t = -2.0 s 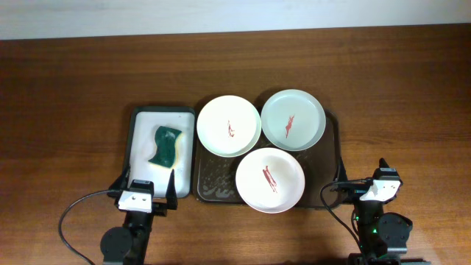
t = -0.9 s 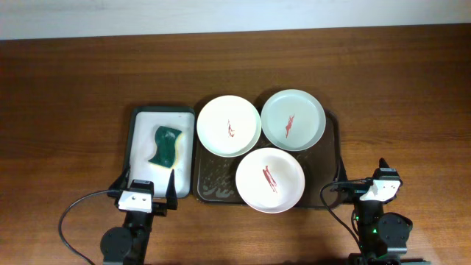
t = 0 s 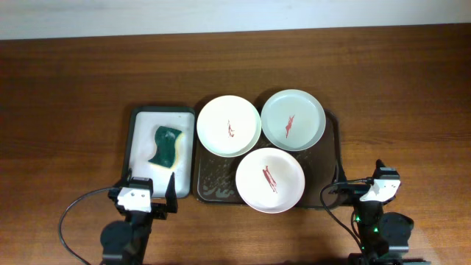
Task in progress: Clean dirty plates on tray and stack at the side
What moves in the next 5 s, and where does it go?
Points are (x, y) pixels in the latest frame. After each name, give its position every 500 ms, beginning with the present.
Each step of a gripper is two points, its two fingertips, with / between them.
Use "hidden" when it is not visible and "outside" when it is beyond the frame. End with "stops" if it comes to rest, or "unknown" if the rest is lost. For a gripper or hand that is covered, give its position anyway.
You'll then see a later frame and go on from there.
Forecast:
green and yellow sponge: (166, 146) (166, 146) (166, 146) (166, 146) (167, 148) (165, 151) (165, 150) (165, 150) (165, 150) (165, 151) (201, 148)
robot's left gripper: (133, 170)/(172, 174) (131, 155)/(171, 159) (139, 147)/(177, 150) (146, 136)/(179, 138) (168, 147)/(169, 147) (165, 145)/(165, 145) (163, 146)/(163, 146) (164, 147)/(164, 147) (164, 148)/(164, 148) (164, 149)/(164, 149) (183, 134)/(183, 134)
robot's right gripper: (339, 160)/(377, 161) (335, 156)/(373, 157) (324, 143)/(359, 145) (319, 144)/(353, 146) (319, 144)/(353, 147) (310, 160)/(338, 161) (304, 174)/(318, 175) (300, 180)/(303, 180) stops

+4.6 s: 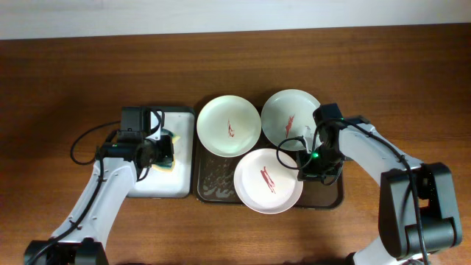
green and yellow sponge: (165, 151) (210, 147) (247, 156) (266, 172) (271, 170) (269, 171) (272, 179) (274, 180) (270, 179) (266, 177) (275, 182)
robot's left gripper: (164, 148)/(164, 148) (195, 129)/(196, 129) (252, 156)/(252, 156) (269, 171)/(269, 171) (270, 166)/(270, 166) (268, 172)/(269, 172) (276, 178)/(276, 178) (272, 178)/(272, 178) (257, 168)/(257, 168) (263, 174)/(263, 174) (272, 178)/(272, 178)

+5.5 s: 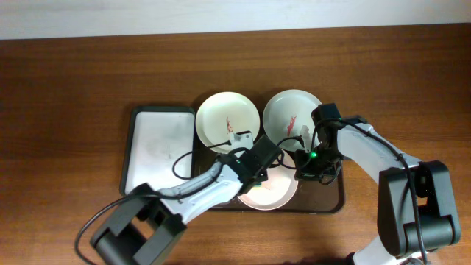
green and yellow sponge: (257, 172) (259, 174) (265, 176) (270, 179) (243, 169) (199, 158) (171, 152) stops
pale pink plate: (266, 179) (266, 178) (267, 178) (267, 177) (266, 179) (275, 172) (283, 172) (277, 177) (270, 175) (265, 169) (253, 167)
robot's left gripper: (247, 167)/(247, 167) (258, 166)/(258, 166) (267, 174)/(267, 174) (250, 170)/(250, 170) (234, 159)/(234, 159) (193, 150)/(193, 150) (169, 149)/(169, 149) stops
robot's right gripper: (297, 179)/(297, 179) (298, 180)/(298, 180) (299, 180)/(299, 180) (298, 180)/(299, 180) (298, 179)/(298, 179) (314, 164)/(314, 164) (315, 169)/(315, 169) (299, 174)/(315, 174) (298, 177)/(298, 177) (300, 171)/(301, 171) (285, 170)/(285, 170)

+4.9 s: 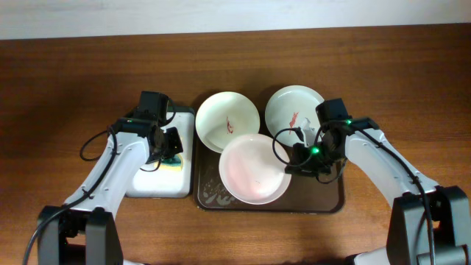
pale pink plate: (255, 169) (262, 165) (273, 162) (288, 151) (293, 145) (278, 134) (280, 127) (298, 123) (328, 127) (358, 131) (377, 133)
robot's right gripper: (287, 172)/(287, 172) (284, 170)/(284, 170) (307, 162)/(307, 162) (319, 150)/(319, 150) (327, 138)/(327, 138) (304, 125)/(304, 124) (305, 122)/(305, 122) (350, 123)/(350, 123) (411, 147)/(411, 148) (368, 126)/(380, 135) (274, 122)/(289, 118)

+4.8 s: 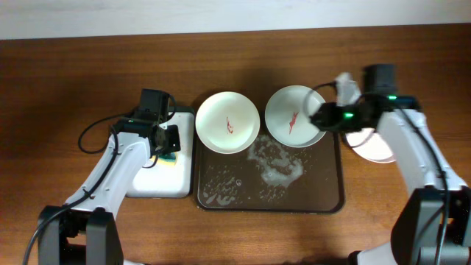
cream plate: (227, 122) (227, 122) (227, 123) (227, 123) (227, 123) (227, 123) (227, 123) (235, 148) (242, 166) (238, 158) (238, 158)
robot's left gripper: (165, 144)/(165, 144) (165, 138)/(165, 138) (165, 137)/(165, 137) (166, 138)/(166, 137) (166, 138)/(166, 138) (165, 138)/(166, 138) (165, 139)/(166, 139) (165, 139)/(165, 139) (165, 140)/(165, 140) (162, 148)/(173, 146) (158, 141)/(182, 138)
robot's right gripper: (306, 120)/(321, 121) (256, 129)/(270, 125) (254, 129)/(267, 129) (256, 130)/(267, 130) (248, 141)/(260, 141) (246, 136)/(259, 136) (250, 127)/(258, 128) (267, 152)/(268, 152) (266, 160)/(273, 160) (271, 161)/(271, 161) (271, 161)/(271, 161)

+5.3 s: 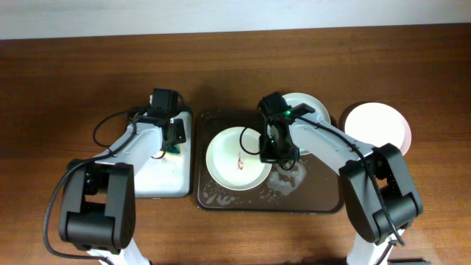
green and yellow sponge: (171, 144) (167, 149) (169, 148) (178, 140) (212, 142) (238, 156) (234, 155) (230, 154) (231, 157) (215, 146) (202, 140)
robot's left gripper: (169, 135)/(169, 135) (157, 148)/(176, 146) (167, 148)/(167, 148) (169, 131)/(169, 131) (217, 146)/(217, 146) (249, 159)/(249, 159) (228, 156)/(228, 156) (228, 153)/(228, 153) (225, 158)/(225, 158) (211, 145)/(211, 145) (184, 138)/(184, 138)

